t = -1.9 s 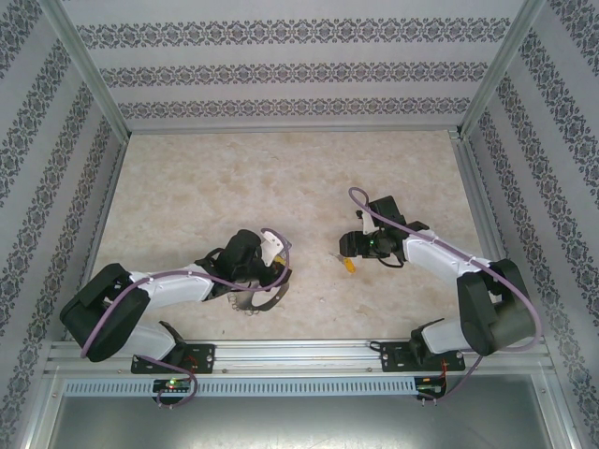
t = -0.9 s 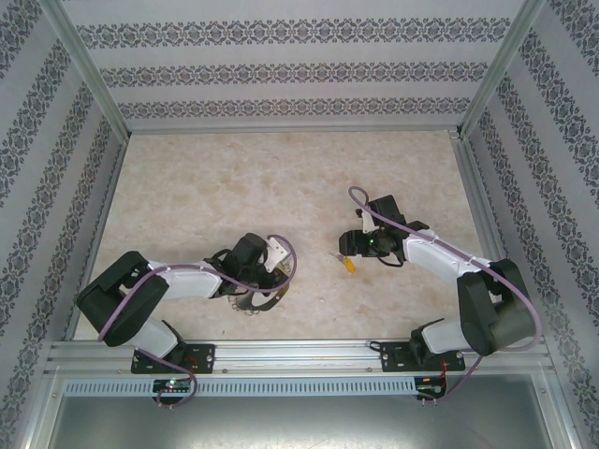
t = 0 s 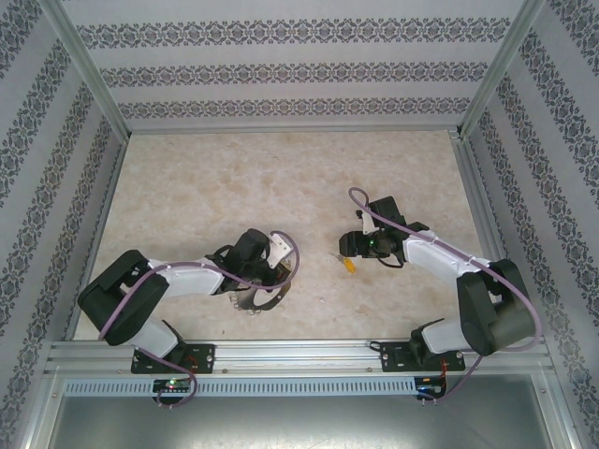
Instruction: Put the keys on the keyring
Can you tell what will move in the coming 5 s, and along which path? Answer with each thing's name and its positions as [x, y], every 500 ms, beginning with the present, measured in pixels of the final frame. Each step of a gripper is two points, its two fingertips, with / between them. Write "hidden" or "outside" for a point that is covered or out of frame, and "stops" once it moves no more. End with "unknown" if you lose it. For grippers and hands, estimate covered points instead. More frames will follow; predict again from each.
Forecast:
robot's left gripper: [289, 272]/[289, 272] [286, 267]/[291, 274] [299, 267]/[305, 274] [295, 266]/[301, 272] [288, 266]/[294, 272] [283, 263]/[290, 269] [283, 262]/[289, 268] [274, 263]/[282, 270] [275, 261]/[283, 268] [281, 265]/[284, 267] [287, 266]/[287, 266]

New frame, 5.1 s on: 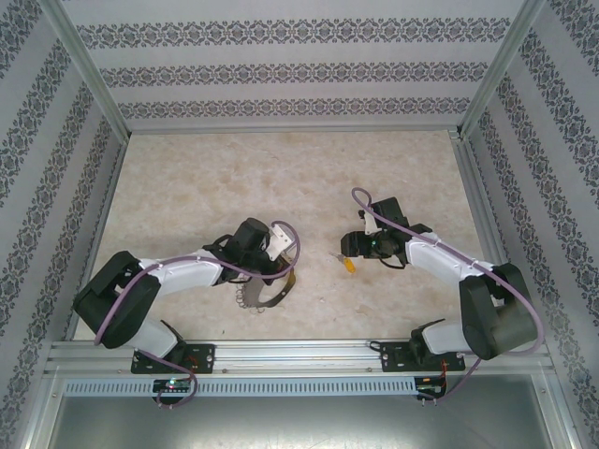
metal plate with keyrings: [266, 283] [268, 285] [269, 284] [269, 284] [270, 284] [270, 284] [272, 282] [277, 277] [281, 274] [284, 274] [286, 273]
key with yellow tag: [344, 262] [344, 262] [344, 262] [344, 262] [339, 262] [339, 251] [341, 239] [342, 239] [336, 245] [323, 250] [314, 255]
robot's left gripper: [290, 266]/[290, 266] [293, 273]/[293, 273] [293, 270]/[293, 270] [294, 268]/[294, 268] [294, 268]/[294, 268] [294, 268]/[294, 268] [296, 264]/[296, 264] [297, 258]/[297, 259] [303, 252]/[303, 252] [306, 254]/[307, 254] [308, 256]/[308, 257]
robot's right gripper: [345, 247]/[363, 248] [347, 250]/[364, 251] [345, 252]/[359, 253] [339, 257]/[350, 257] [341, 259]/[341, 259] [343, 248]/[343, 248] [343, 231]/[343, 231] [344, 234]/[344, 234] [334, 240]/[335, 240] [319, 246]/[319, 246] [314, 251]/[314, 251]

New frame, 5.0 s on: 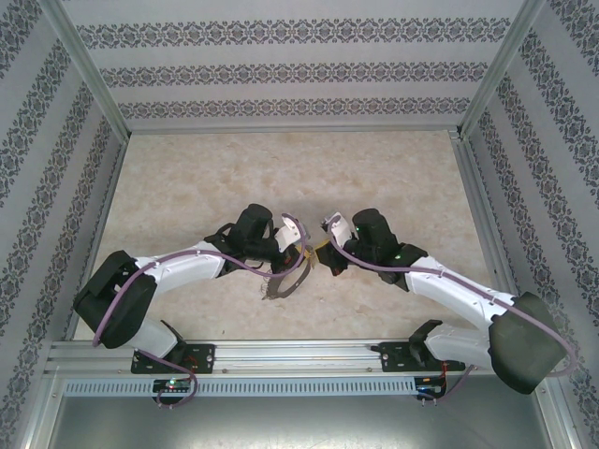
key with yellow tag: [314, 255] [313, 258] [316, 259] [329, 256] [330, 258] stops
robot's right gripper: [314, 251]/[314, 251] [313, 252]/[313, 252] [319, 248]/[319, 248] [333, 245]/[333, 245] [339, 251]/[339, 251] [337, 246]/[349, 245] [322, 254]/[332, 249] [313, 255]/[318, 250] [308, 262]/[312, 257] [305, 252]/[309, 248] [306, 251]/[307, 250]

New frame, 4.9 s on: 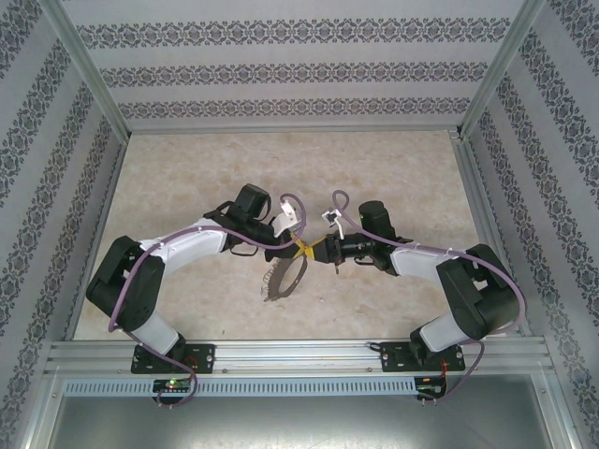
metal plate with keyrings: [285, 271] [289, 263] [294, 255] [298, 244] [301, 229] [295, 224] stops
robot's left gripper: [303, 251]/[303, 251] [302, 245]/[303, 248] [293, 216]/[297, 220] [293, 212]/[296, 215] [293, 210]/[294, 213] [293, 203]/[294, 207] [291, 197]/[292, 201] [292, 196]/[293, 200] [293, 199]/[293, 203] stops
robot's right gripper: [306, 251]/[307, 250] [306, 248]/[306, 248] [304, 237]/[304, 237] [302, 220]/[302, 220] [300, 208]/[300, 208] [299, 203]/[299, 202] stops

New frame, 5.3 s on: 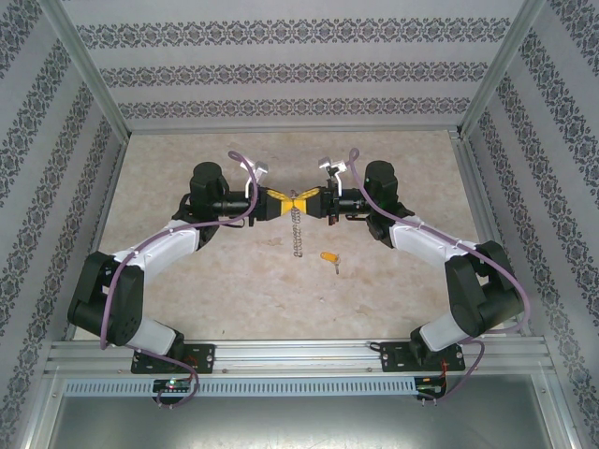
metal plate with keyrings: [296, 224] [293, 225] [292, 228] [290, 231] [289, 234] [290, 233] [292, 233] [295, 234] [300, 235] stops
key with yellow tag: [331, 260] [331, 260] [331, 260] [331, 260] [331, 260] [331, 260] [331, 260] [333, 242] [333, 207] [323, 211] [311, 216]
robot's left gripper: [292, 203]/[292, 204] [290, 203]/[290, 204] [283, 211]/[283, 211] [283, 216]/[283, 216] [283, 216]/[283, 216] [285, 215]/[285, 215] [286, 215]/[286, 215] [290, 219]/[290, 219] [296, 215]/[296, 215] [298, 214]/[298, 214] [301, 216]/[301, 216]
robot's right gripper: [295, 202]/[295, 202] [300, 199]/[303, 192] [338, 194]/[348, 196] [340, 250]/[354, 250] [339, 251]/[351, 253] [332, 254]/[342, 255] [336, 255]/[338, 256] [338, 242]/[339, 242] [335, 201]/[335, 201] [325, 207]/[325, 207] [310, 213]/[310, 213]

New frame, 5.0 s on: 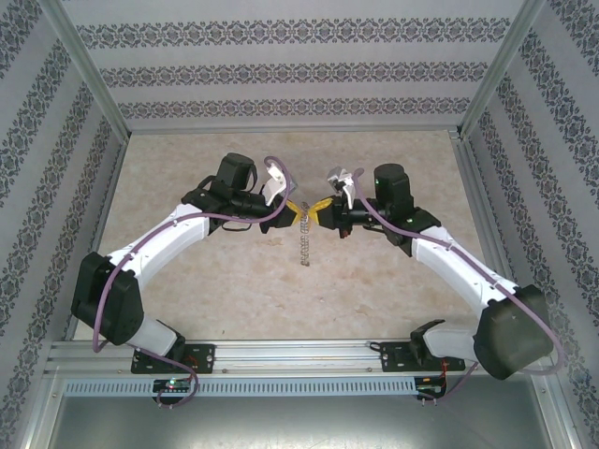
metal plate with keyrings: [304, 234] [304, 234] [303, 235] [304, 234] [302, 245] stops
key with yellow tag: [310, 216] [310, 218] [310, 220] [311, 214] [319, 214] [325, 214] [343, 236] [357, 253] stops
robot's left gripper: [301, 216]/[301, 216] [302, 218]/[302, 218] [302, 217]/[302, 217] [302, 216]/[302, 216] [304, 213]/[304, 213] [299, 204]/[302, 211] [266, 184]/[292, 202] [252, 198]/[282, 205] [255, 209]/[284, 213] [255, 205]/[284, 206] [236, 197]/[262, 189]
robot's right gripper: [310, 213]/[310, 213] [306, 212]/[306, 212] [308, 209]/[308, 209] [312, 211]/[312, 211] [320, 210]/[320, 210] [324, 208]/[324, 208] [343, 220]/[343, 220] [360, 249]/[360, 249] [362, 254]/[362, 254] [346, 233]/[359, 236] [299, 215]/[307, 214]

